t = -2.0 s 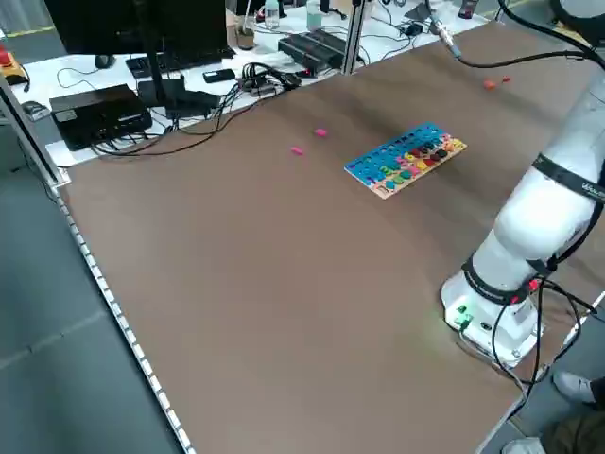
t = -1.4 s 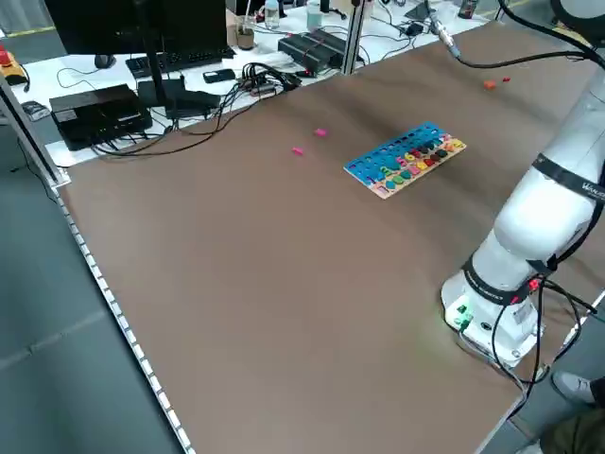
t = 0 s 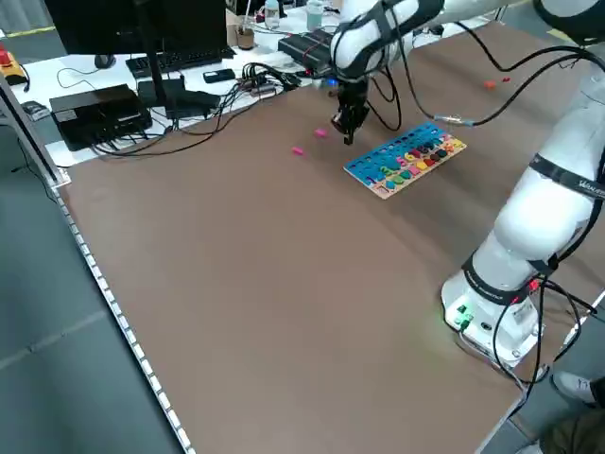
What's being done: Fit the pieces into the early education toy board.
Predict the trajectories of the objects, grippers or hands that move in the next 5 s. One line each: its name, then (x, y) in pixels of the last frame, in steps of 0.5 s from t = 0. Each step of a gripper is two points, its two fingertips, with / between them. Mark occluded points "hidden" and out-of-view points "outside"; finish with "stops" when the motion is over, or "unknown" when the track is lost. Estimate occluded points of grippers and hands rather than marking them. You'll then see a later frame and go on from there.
blue number puzzle board: (406, 159) (406, 159) (406, 159) (406, 159) (406, 159) (407, 158) (415, 153) (425, 146) (436, 139) (444, 133) (445, 133)
left gripper: (347, 144)/(350, 143) (350, 158)/(353, 157) (353, 172)/(355, 171) (355, 185)/(358, 184) (355, 185)/(358, 184) (359, 184)/(362, 183) (369, 178)/(372, 177) (381, 168)/(384, 167) (392, 159)/(395, 158) (402, 153)/(405, 152) (410, 149)/(413, 148)
right gripper: outside outside outside (483, 75)/(497, 76) (484, 76)/(498, 77) (485, 79)/(499, 80) (485, 81)/(499, 82) (486, 84)/(498, 83) stops

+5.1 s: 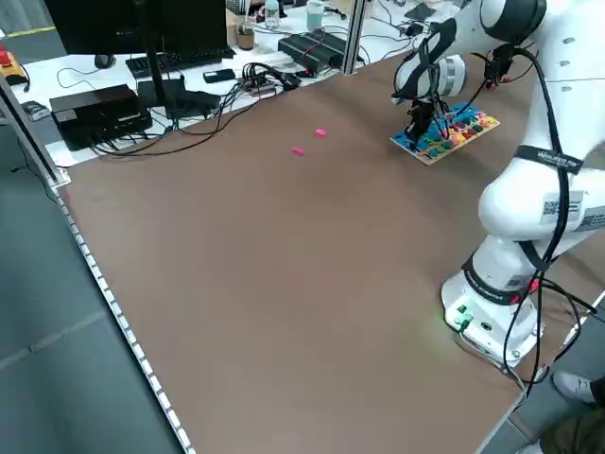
blue number puzzle board: (445, 132) (448, 130) (451, 128) (455, 126) (459, 123) (464, 121) stops
left gripper: (411, 149)/(414, 148) (416, 147)/(418, 146) (420, 145)/(423, 144) (425, 142)/(428, 141) (430, 138)/(433, 137) (436, 134)/(439, 133) (438, 133)/(441, 132) (435, 128)/(438, 127) (415, 102)/(419, 97) (367, 96)/(380, 87) (334, 96)/(352, 85)

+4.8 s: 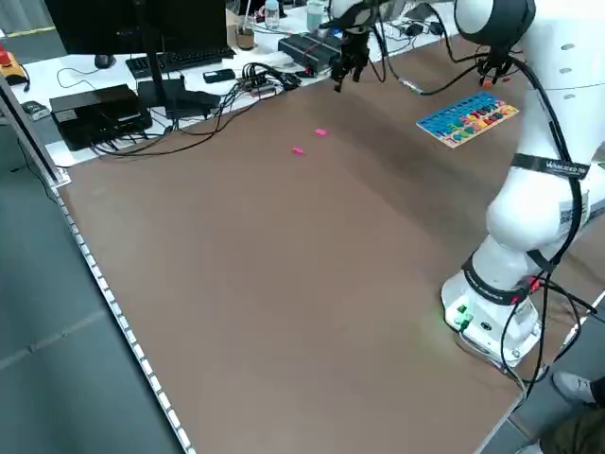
pink oval piece: (320, 132) (320, 132) (320, 132) (320, 132) (320, 132) (320, 132) (320, 133) (320, 133) (320, 133) (352, 130) (391, 125)
left gripper: (337, 92)/(356, 81) (329, 102)/(347, 91) (321, 112)/(337, 101) (313, 122)/(327, 111) (314, 129)/(327, 119) (314, 136)/(326, 126) (315, 139)/(325, 130) (316, 139)/(323, 131) (317, 138)/(322, 132) (349, 134)/(353, 129) (389, 129)/(392, 124)
right gripper: (481, 85)/(493, 84) (482, 86)/(494, 84) (484, 86)/(494, 84) (485, 87)/(494, 84) (486, 87)/(493, 84) (487, 87)/(492, 83) (488, 86)/(493, 82) (490, 84)/(495, 81) (492, 83)/(497, 80) (492, 88)/(497, 85) (491, 95)/(496, 92)

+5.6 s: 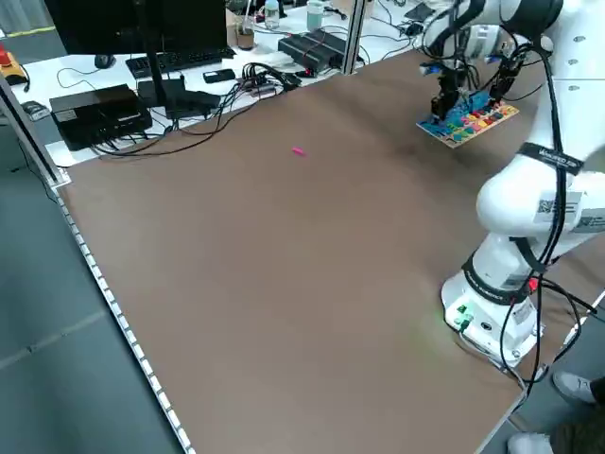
pink oval piece: (438, 120) (442, 126) (446, 132) (451, 138) (452, 139) stops
left gripper: (436, 123)/(440, 119) (440, 129)/(444, 125) (445, 135)/(448, 131) (449, 141)/(453, 137) (450, 142)/(454, 138) (450, 142)/(454, 139) (452, 143)/(456, 139) (454, 144)/(458, 140) (454, 144)/(458, 140) (454, 144)/(458, 139) (439, 132)/(445, 126)
right gripper: (491, 104)/(495, 101) (490, 106)/(495, 103) (490, 107)/(495, 104) (490, 109)/(494, 106) (490, 109)/(494, 106) (490, 110)/(494, 107) (490, 109)/(495, 106) (492, 107)/(498, 104) (492, 101)/(503, 97) (492, 95)/(508, 91) (494, 90)/(510, 86)

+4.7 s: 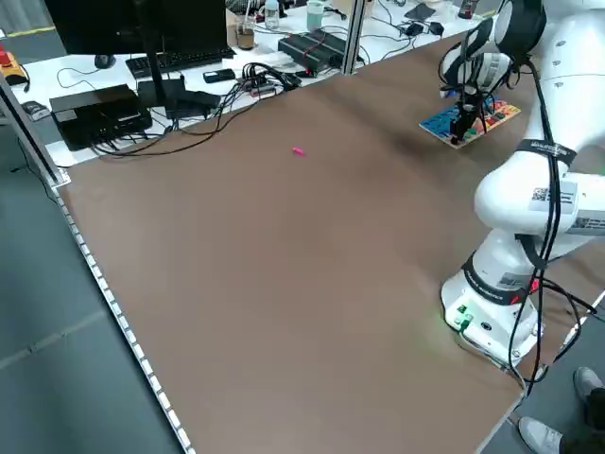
left gripper: (454, 144)/(458, 139) (428, 124)/(436, 118) (403, 105)/(414, 97) (372, 87)/(386, 79) (315, 79)/(334, 70) (284, 99)/(304, 90) (278, 118)/(295, 109) (287, 137)/(301, 127) (294, 152)/(305, 142) (295, 153)/(304, 145) (296, 155)/(304, 147)
right gripper: (492, 93)/(510, 88) (495, 88)/(510, 85) (499, 84)/(510, 81) (502, 81)/(510, 78) stops

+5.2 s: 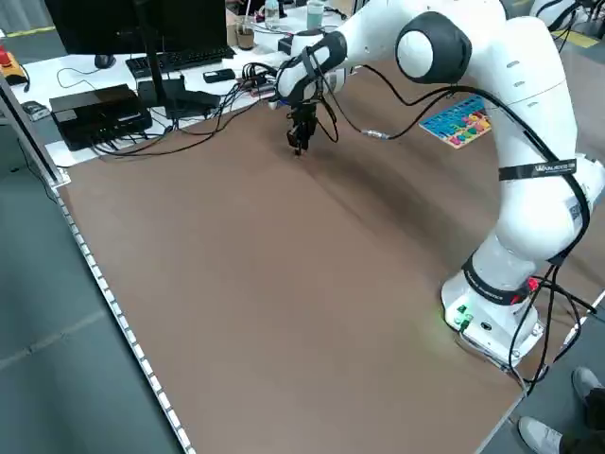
pink narrow piece: (297, 150) (298, 151) (301, 149) (312, 136) (340, 126) (381, 116) (416, 109) (433, 113) (438, 117) (440, 121) (441, 125)
small red piece: hidden hidden hidden hidden hidden hidden (506, 79) (506, 79) (503, 82) (500, 86) (497, 89)
left gripper: (297, 155)/(303, 149) (297, 155)/(302, 150) (300, 153)/(304, 148) (311, 140)/(314, 135) (339, 128)/(343, 124) (380, 119)/(383, 114) (415, 111)/(419, 108) (432, 116)/(435, 112) (437, 120)/(440, 116) (439, 124)/(443, 120) (441, 128)/(444, 124)
right gripper: (504, 81)/(509, 78) (504, 81)/(509, 78) (504, 81)/(509, 78) (504, 81)/(509, 78) (504, 81)/(509, 78) (504, 81)/(509, 78) (504, 81)/(509, 78) (504, 81)/(509, 78) (501, 84)/(506, 81) (498, 88)/(503, 85) (495, 91)/(500, 88)

